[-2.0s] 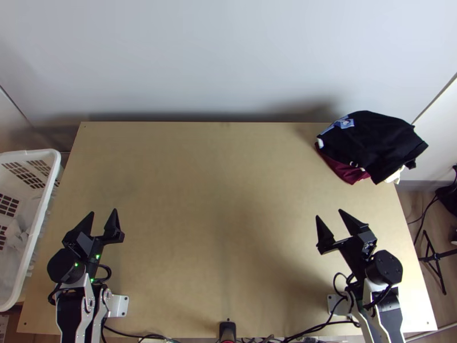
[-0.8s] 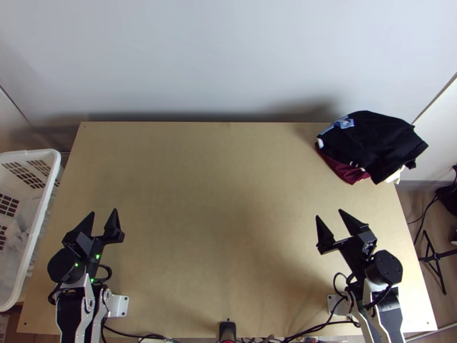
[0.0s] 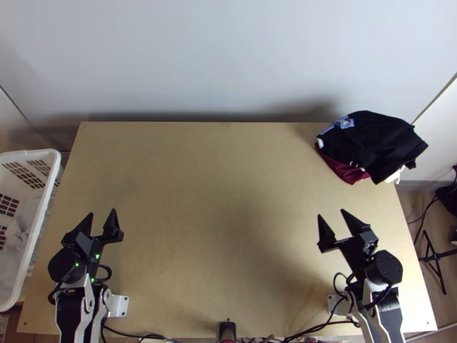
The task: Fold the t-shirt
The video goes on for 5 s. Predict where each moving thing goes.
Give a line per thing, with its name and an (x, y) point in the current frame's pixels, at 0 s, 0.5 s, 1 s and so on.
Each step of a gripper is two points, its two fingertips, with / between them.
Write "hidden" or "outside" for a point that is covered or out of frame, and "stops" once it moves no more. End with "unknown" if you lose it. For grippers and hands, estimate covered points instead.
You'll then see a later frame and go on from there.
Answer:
robot's left gripper: (96, 215)/(119, 211) (93, 215)/(117, 212) (96, 215)/(121, 213) (95, 215)/(120, 213) (95, 209)/(121, 209) (81, 181)/(110, 181) (71, 132)/(99, 128) (74, 91)/(102, 86) (35, 105)/(63, 96) outside/(15, 146) outside/(0, 178)
robot's right gripper: (316, 215)/(341, 209) (327, 212)/(354, 209) (330, 212)/(357, 211) (332, 211)/(360, 211) (340, 202)/(370, 202) (356, 167)/(391, 167) (349, 113)/(385, 110) (326, 92)/(358, 90) (315, 96)/(346, 92) (305, 113)/(335, 107) (306, 129)/(337, 122)

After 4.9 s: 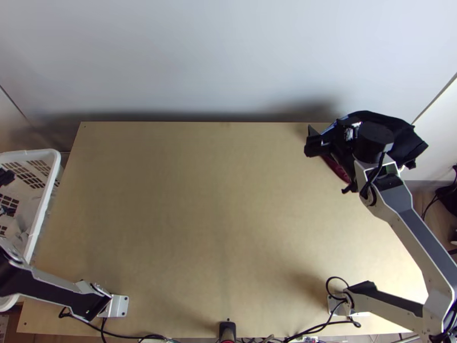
white t-shirt: (11, 244) (11, 244) (11, 244) (11, 244) (11, 244) (11, 238) (11, 221) (16, 188) (30, 158) (81, 149) (141, 158)
robot's left gripper: outside/(3, 172) outside outside/(8, 210) (6, 241)/(21, 226) (21, 245)/(27, 239) outside outside outside outside (78, 92)/(78, 92) (172, 124)/(173, 125)
robot's right gripper: (307, 126)/(337, 119) (304, 140)/(334, 131) (305, 148)/(336, 138) (306, 149)/(337, 138) (307, 146)/(339, 135) (307, 149)/(339, 138) (314, 155)/(346, 145) (325, 159)/(358, 152) (334, 163)/(369, 158) (334, 174)/(366, 172) (338, 176)/(370, 176)

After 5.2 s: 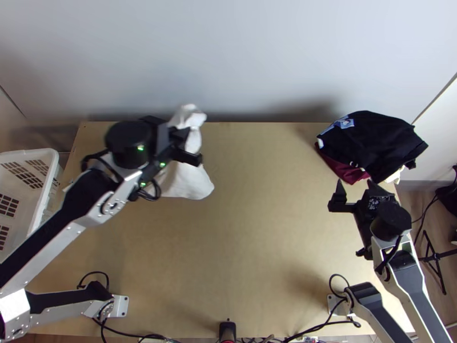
white t-shirt: (161, 163) (201, 158) (242, 153) (258, 145) (258, 134) (255, 124) (247, 121) (247, 121) (245, 119) (243, 116) (241, 116)
robot's left gripper: (190, 127)/(191, 127) (236, 125)/(236, 125) (271, 101)/(272, 102) (282, 63)/(283, 64) (278, 46)/(279, 46) (280, 48)/(282, 48) (269, 41)/(270, 41) (268, 40)/(269, 41) (262, 36)/(264, 36) (259, 33)/(260, 33) (256, 33)/(258, 33)
robot's right gripper: (337, 179)/(368, 179) (332, 187)/(362, 187) (331, 191)/(360, 192) (327, 195)/(355, 195) (317, 197)/(344, 196) (296, 188)/(320, 187) (274, 181)/(296, 178) (275, 190)/(298, 185) (269, 208)/(290, 199) (262, 207)/(283, 197) (252, 195)/(273, 185)

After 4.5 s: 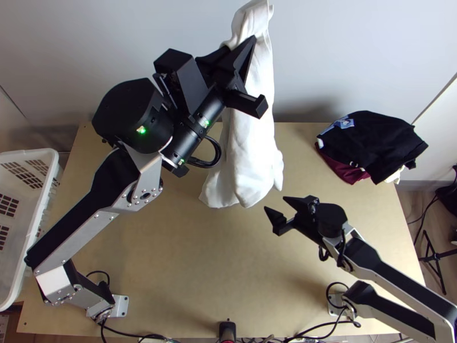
white t-shirt: (243, 116) (241, 116) (240, 116) (239, 125) (243, 134) (254, 135) (266, 136) (273, 141) (271, 161) (294, 174) (292, 176)
robot's left gripper: (259, 33)/(260, 33) (256, 33)/(258, 33) (255, 33)/(256, 33) (239, 33)/(240, 33) (209, 46)/(210, 46) (195, 66)/(196, 66) (194, 91)/(195, 92) (190, 139)/(191, 139) (172, 171)/(180, 178) (167, 172)/(189, 193) (205, 176)/(226, 196)
robot's right gripper: (262, 207)/(283, 197) (252, 195)/(273, 185) (261, 175)/(265, 173) (275, 168)/(275, 168) (305, 142)/(305, 142) (328, 106)/(328, 106) (354, 77)/(354, 77) (370, 61)/(370, 61) (368, 68)/(368, 68) (361, 78)/(361, 78) (362, 87)/(362, 87)

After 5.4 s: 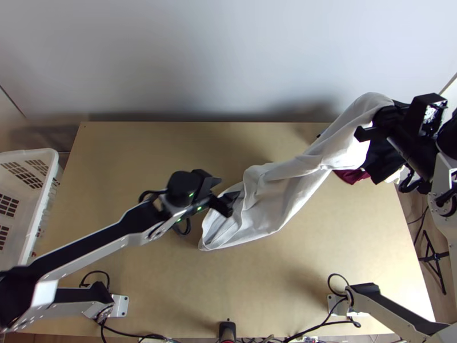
white t-shirt: (293, 179) (296, 179) (297, 179) (296, 179) (296, 179) (282, 158) (262, 118) (228, 121) (210, 178) (209, 230) (201, 236)
robot's left gripper: (222, 181)/(243, 194) (242, 181)/(261, 187) (236, 168)/(255, 168) (247, 172)/(265, 170) (256, 171)/(258, 171) (231, 126)/(231, 126) (150, 48)/(150, 48) (76, 54)/(76, 54) outside outside outside
robot's right gripper: (367, 93)/(367, 93) (371, 96)/(371, 96) (377, 97)/(377, 97) (376, 99)/(376, 99) (379, 100)/(379, 100) (382, 96)/(382, 96) (415, 59)/(415, 59) (430, 65)/(430, 65) outside outside outside

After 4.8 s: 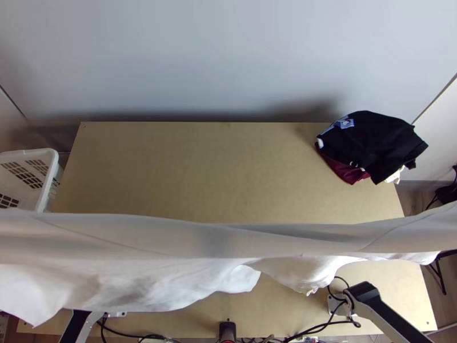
white t-shirt: (200, 257) (204, 204) (202, 180) (201, 162) (199, 170) (197, 178) (194, 183) (193, 186) stops
robot's left gripper: outside outside (67, 109)/(68, 109) (103, 104)/(103, 104) (105, 116)/(106, 116) (110, 124)/(111, 124) (105, 125)/(106, 125) (104, 127)/(105, 127) (94, 136)/(112, 132) (94, 160)/(115, 161) (101, 175)/(120, 180)
robot's right gripper: outside (441, 112)/(441, 112) (330, 85)/(330, 85) (300, 81)/(300, 81) (286, 106)/(286, 106) (278, 132)/(278, 132) (264, 157)/(264, 157) (255, 185)/(255, 185) (251, 184)/(272, 176) (259, 217)/(279, 208) (257, 251)/(275, 241)

